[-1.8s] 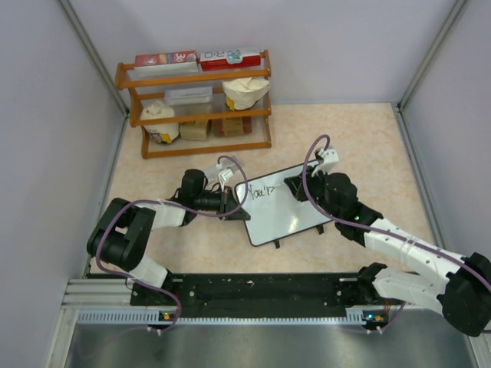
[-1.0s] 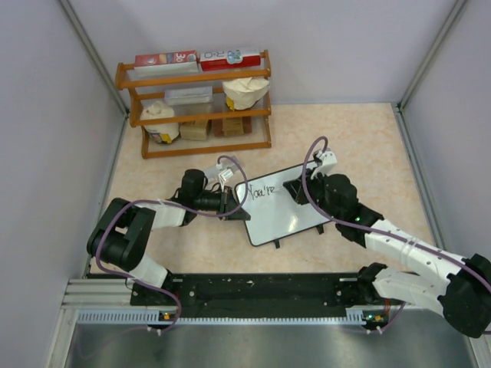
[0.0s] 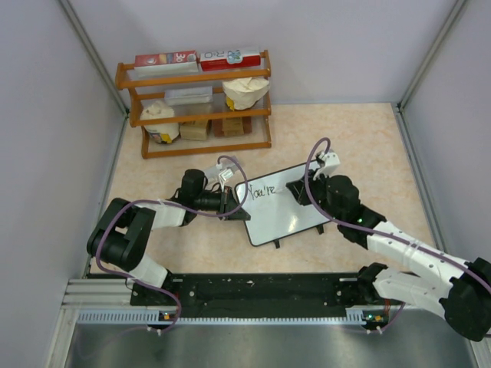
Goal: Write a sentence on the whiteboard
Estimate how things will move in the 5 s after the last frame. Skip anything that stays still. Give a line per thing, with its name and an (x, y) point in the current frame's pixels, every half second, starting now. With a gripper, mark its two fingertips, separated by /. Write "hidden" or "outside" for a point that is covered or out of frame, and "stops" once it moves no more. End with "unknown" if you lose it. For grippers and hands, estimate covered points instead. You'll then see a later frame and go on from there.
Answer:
white marker pen: (288, 185) (299, 177) (304, 176) (303, 172) (301, 169) (299, 168) (299, 167) (298, 166) (298, 168) (297, 173) (297, 179)
robot's right gripper: (289, 183)/(290, 183) (298, 174)/(300, 174) (305, 174)/(307, 174) (304, 170)/(305, 170) (299, 169)/(301, 169) (299, 166)/(300, 166) (300, 165)/(302, 164) (299, 164)/(301, 164) (299, 166)/(300, 166) (298, 171)/(299, 171) (297, 178)/(299, 177)

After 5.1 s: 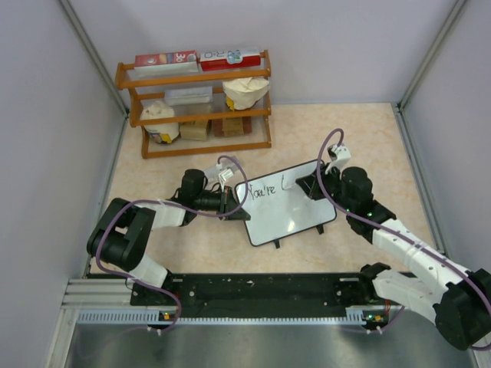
robot's right gripper: (298, 179)/(299, 179) (300, 179)/(301, 179) (303, 176)/(304, 176) (302, 177)/(303, 176) (303, 179)/(304, 179) (305, 178)/(306, 178) (303, 174)/(305, 174) (301, 175)/(303, 175) (306, 172)/(307, 172) stops

